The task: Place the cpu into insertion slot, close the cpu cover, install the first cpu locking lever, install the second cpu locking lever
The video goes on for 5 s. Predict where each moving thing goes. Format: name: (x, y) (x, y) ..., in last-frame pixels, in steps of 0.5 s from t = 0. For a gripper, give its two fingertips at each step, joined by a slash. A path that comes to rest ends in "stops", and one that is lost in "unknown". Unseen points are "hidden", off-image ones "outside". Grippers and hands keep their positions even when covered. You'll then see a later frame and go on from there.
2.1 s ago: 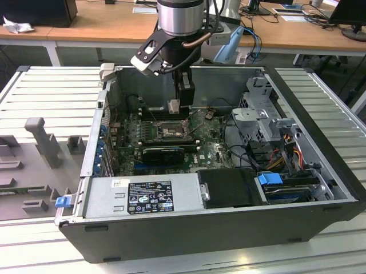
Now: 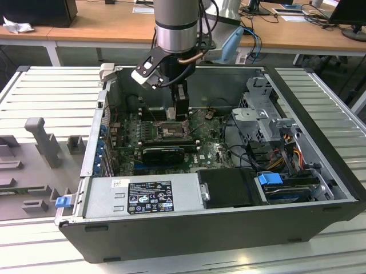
silver cpu chip: (177, 114) (176, 115) (175, 117) (174, 119) (173, 122) (172, 125) (172, 128) stops
gripper: (180, 121)/(178, 109) (180, 123)/(178, 111) (179, 124)/(178, 113) (178, 126)/(176, 115) (176, 129)/(174, 118) (175, 133)/(174, 121) stops

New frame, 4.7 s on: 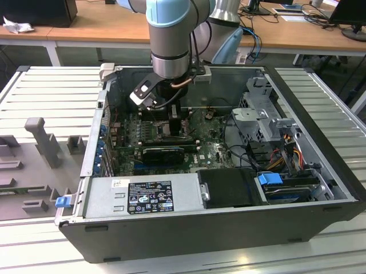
gripper: (175, 136)/(173, 123) (175, 133)/(174, 125) (174, 129)/(174, 128) (174, 128)/(174, 128) (174, 128)/(174, 128) stops

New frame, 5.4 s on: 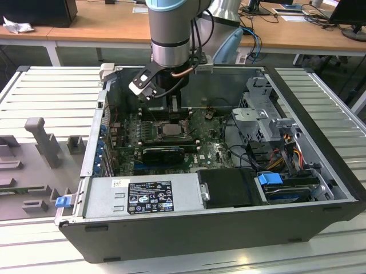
gripper: (174, 124)/(174, 124) (175, 123)/(175, 122) (175, 122)/(175, 121) (175, 120)/(175, 120) (175, 120)/(175, 119) (175, 119)/(175, 119) (175, 118)/(175, 118) stops

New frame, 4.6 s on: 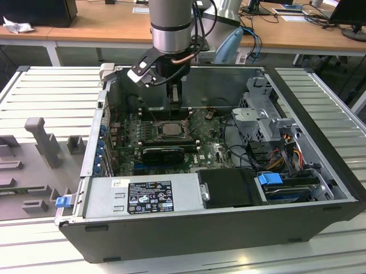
gripper: (175, 116)/(175, 116) (175, 115)/(175, 115) (175, 114)/(175, 114) (175, 114)/(175, 114) (175, 112)/(175, 112) (175, 111)/(175, 111) (176, 108)/(176, 108) (176, 108)/(176, 108) (176, 108)/(176, 108) (179, 107)/(179, 107) (183, 107)/(183, 107)

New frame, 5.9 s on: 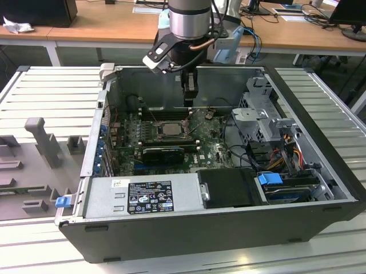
gripper: (188, 107)/(188, 107) (191, 107)/(191, 107) (195, 107)/(195, 107) (198, 107)/(198, 107) (201, 107)/(201, 107) (204, 107)/(204, 106) (206, 107)/(206, 106) (209, 107)/(209, 107) (211, 107)/(211, 107) (215, 107)/(215, 107) (217, 107)/(217, 107)

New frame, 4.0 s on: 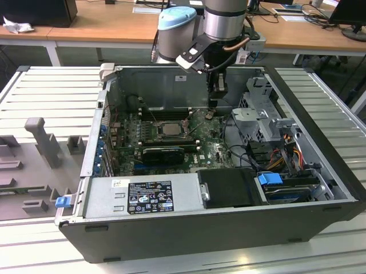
gripper: (211, 107)/(211, 107) (215, 107)/(215, 107) (217, 107)/(217, 107) (218, 105)/(218, 105) (220, 104)/(220, 104) (222, 103)/(222, 103) (224, 102)/(224, 102) (225, 102)/(225, 102) (224, 105)/(224, 105) (218, 109)/(218, 109) (217, 111)/(217, 111)

